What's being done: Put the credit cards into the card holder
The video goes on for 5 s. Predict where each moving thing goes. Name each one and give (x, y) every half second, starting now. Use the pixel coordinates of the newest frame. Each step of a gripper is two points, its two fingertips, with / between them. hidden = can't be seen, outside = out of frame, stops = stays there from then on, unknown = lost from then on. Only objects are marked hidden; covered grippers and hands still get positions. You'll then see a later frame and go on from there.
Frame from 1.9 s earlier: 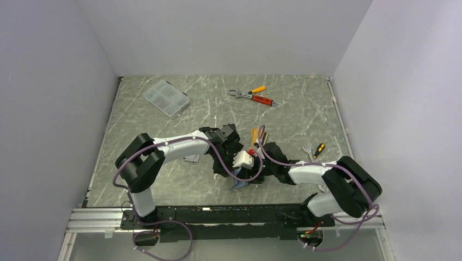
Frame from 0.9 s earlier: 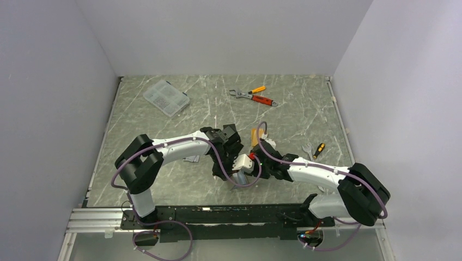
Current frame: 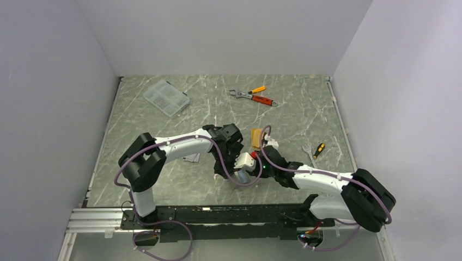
robot's left gripper: (227, 178)/(227, 178) (230, 174)/(230, 174) (231, 174)/(231, 174) (231, 175)/(231, 175) (233, 173)/(233, 173) (234, 167)/(234, 167) (232, 164)/(232, 164) (234, 180)/(234, 181) stops
robot's right gripper: (247, 169)/(253, 170) (247, 166)/(253, 167) (250, 164)/(253, 164) (252, 162)/(253, 162) (255, 168)/(256, 168) (254, 171)/(257, 172) (252, 161)/(254, 161) (250, 164)/(257, 166) (254, 169)/(260, 171) stops

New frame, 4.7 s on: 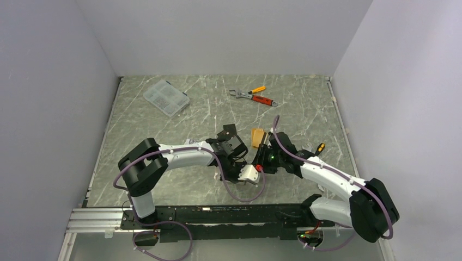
robot's left gripper: (235, 183)/(235, 183) (235, 183)/(235, 183) (235, 183)/(235, 183) (235, 183)/(235, 183) (235, 183)/(235, 183) (235, 183)/(235, 183) (231, 179)/(231, 179) (228, 172)/(228, 172) stops
robot's right gripper: (250, 167)/(257, 169) (253, 172)/(255, 172) (254, 171)/(256, 171) (255, 171)/(255, 171) (247, 169)/(247, 169) (243, 169)/(243, 169) (242, 169)/(242, 169) (243, 169)/(244, 169) (241, 170)/(241, 170) stops

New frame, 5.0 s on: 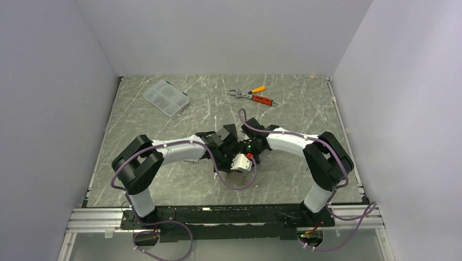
robot's left gripper: (230, 173)/(230, 173) (228, 174)/(228, 174) (228, 175)/(228, 175) (229, 176)/(229, 176) (229, 176)/(229, 176) (229, 176)/(229, 176) (217, 167)/(217, 168) (188, 155)/(188, 156) (173, 149)/(174, 150) (174, 152)/(174, 152) (187, 157)/(187, 158)
robot's right gripper: (239, 171)/(239, 171) (238, 171)/(239, 171) (236, 171)/(240, 171) (240, 170)/(240, 170) (240, 170)/(240, 170) (240, 170)/(240, 170) (239, 170)/(239, 170) (238, 171)/(239, 171) (237, 171)/(239, 170) (229, 169)/(235, 168) (231, 168)/(236, 167)

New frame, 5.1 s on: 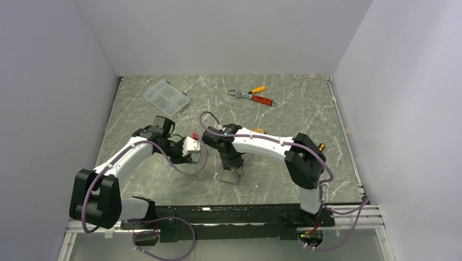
robot's left gripper: (192, 161)/(192, 162) (213, 179)/(213, 179) (224, 180)/(224, 181) (224, 186)/(224, 187) (225, 186)/(224, 187) (228, 176)/(227, 177) (231, 181)/(231, 182) (231, 181)/(231, 182) (231, 181)/(230, 182) (228, 180)/(227, 181) (227, 181)/(226, 182)
robot's right gripper: (231, 168)/(237, 167) (245, 172)/(251, 171) (241, 168)/(248, 169) (236, 168)/(243, 170) (241, 169)/(242, 169) (243, 169)/(244, 169) (241, 165)/(241, 165) (237, 166)/(237, 166) (235, 167)/(235, 167) stops

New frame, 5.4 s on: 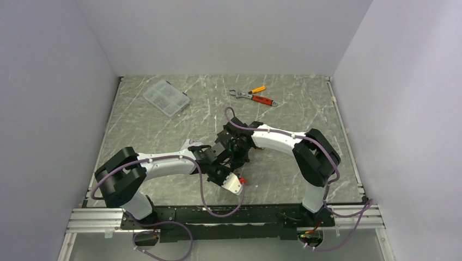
robot's left gripper: (226, 181)/(226, 182) (226, 181)/(226, 182) (226, 180)/(225, 181) (225, 179)/(224, 180) (220, 175)/(220, 177) (193, 141)/(193, 163) (156, 120)/(169, 140) (150, 129)/(167, 138) (155, 131)/(172, 139) (154, 123)/(171, 130) (151, 123)/(170, 130)
robot's right gripper: (231, 169)/(232, 169) (231, 170)/(232, 170) (231, 170)/(232, 170) (230, 171)/(230, 171) (230, 171)/(231, 171) (224, 163)/(236, 166) (227, 126)/(245, 125) (298, 135)/(317, 143) (313, 134)/(330, 146) (303, 126)/(322, 134) (302, 127)/(321, 133)

